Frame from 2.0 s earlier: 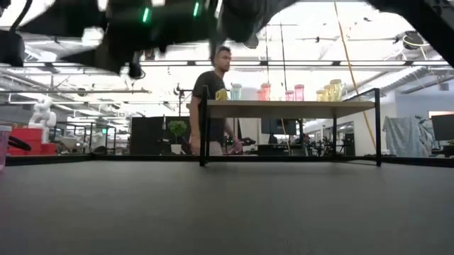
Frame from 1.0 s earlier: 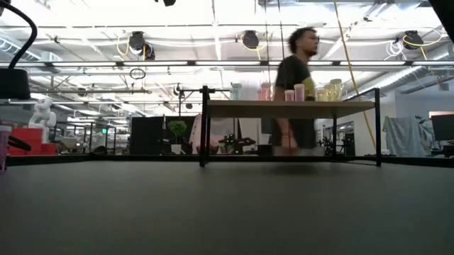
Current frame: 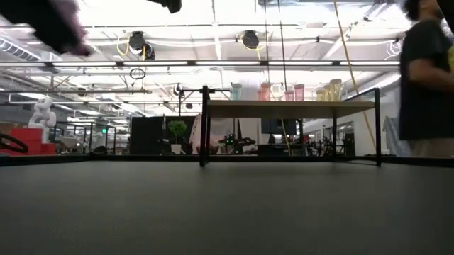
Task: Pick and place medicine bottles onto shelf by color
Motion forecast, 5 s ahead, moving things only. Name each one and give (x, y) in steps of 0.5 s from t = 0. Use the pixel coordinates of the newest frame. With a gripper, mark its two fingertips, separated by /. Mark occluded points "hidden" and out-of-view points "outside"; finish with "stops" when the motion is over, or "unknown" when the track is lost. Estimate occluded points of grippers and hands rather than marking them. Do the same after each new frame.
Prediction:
pink medicine bottle: (71, 25) (95, 25) (119, 24) (133, 19) (141, 11) (149, 2) (233, 2) (289, 43) (296, 66) (302, 84) (304, 91)
left gripper: (90, 51)/(79, 43) (113, 46)/(104, 38) (136, 40)/(129, 33) (145, 42)/(140, 32) (143, 48)/(141, 33) (142, 55)/(143, 35) (133, 39)/(135, 13) (149, 30)/(156, 11) (150, 35)/(159, 18) (150, 40)/(161, 26) (150, 44)/(162, 32)
right gripper: outside outside (118, 7)/(128, 14) outside outside outside outside (284, 29)/(291, 35) (292, 53)/(298, 58) (296, 73)/(303, 76) (297, 80)/(305, 83)

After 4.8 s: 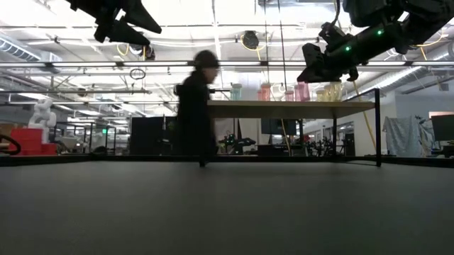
left gripper: (150, 43)/(162, 31) (150, 46)/(162, 34) (151, 46)/(163, 33) (155, 38)/(166, 21) (159, 30)/(170, 9) (157, 34)/(167, 14) (155, 39)/(164, 20) (154, 43)/(162, 23) stops

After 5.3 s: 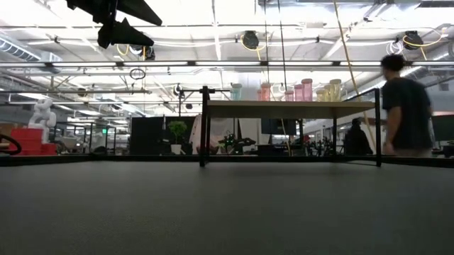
red medicine bottle: hidden hidden (302, 57) (280, 76) (268, 88) (271, 89) stops
left gripper: (154, 43)/(162, 23) (153, 43)/(162, 21) (153, 43)/(162, 19) (152, 43)/(161, 17) (151, 43)/(161, 16) (152, 43)/(161, 16) (152, 42)/(161, 17) (152, 35)/(158, 14) (148, 9)/(150, 0) outside outside
right gripper: outside outside (301, 46)/(307, 44) (278, 67)/(284, 65) (265, 80)/(271, 78) (267, 80)/(275, 79) (267, 74)/(277, 71) (263, 50)/(279, 41) outside outside outside

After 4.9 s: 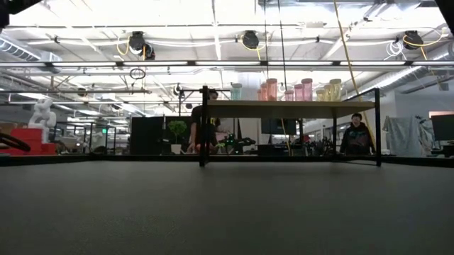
blue medicine bottle: hidden hidden hidden hidden hidden hidden hidden (37, 79) (44, 77) (43, 52) (55, 49)
left gripper: outside outside outside outside outside outside outside (63, 101)/(44, 99) (70, 99)/(50, 97) (71, 76)/(48, 71) (80, 72)/(61, 66)
right gripper: outside outside outside outside outside outside (22, 39)/(44, 47) (26, 44)/(52, 63) (32, 46)/(59, 64) (33, 25)/(59, 52) (43, 19)/(64, 39)

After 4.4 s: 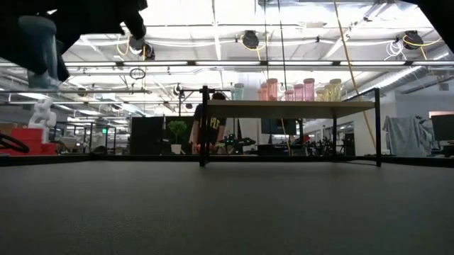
blue medicine bottle: (40, 53) (53, 50) (65, 46) (108, 33) (171, 14) (215, 50) (236, 71) (243, 83) (242, 88) stops
left gripper: (69, 76)/(45, 72) (78, 73)/(58, 67) (88, 69)/(71, 62) (93, 69)/(82, 64) (96, 70)/(92, 72) (114, 78)/(110, 82) (125, 87)/(122, 90) (131, 95)/(128, 98) (134, 96)/(130, 99) (137, 87)/(134, 92) (139, 27)/(136, 34)
right gripper: (31, 26)/(57, 55) (41, 20)/(63, 42) (51, 14)/(69, 29) outside outside (224, 52)/(231, 55) (229, 59)/(236, 62) (237, 71)/(245, 73) (237, 75)/(244, 78) (236, 66)/(245, 71) outside

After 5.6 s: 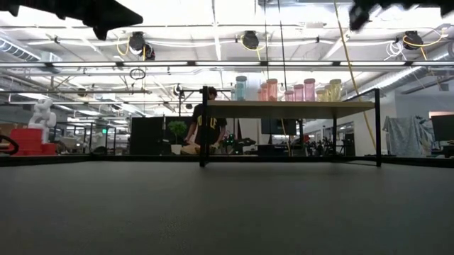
left gripper: (143, 18)/(141, 22) (141, 28)/(140, 32) (131, 59)/(129, 63) (119, 82)/(117, 84) (107, 68)/(105, 71) stops
right gripper: outside (362, 21)/(364, 25) (361, 27)/(363, 31) (361, 32)/(362, 36) stops

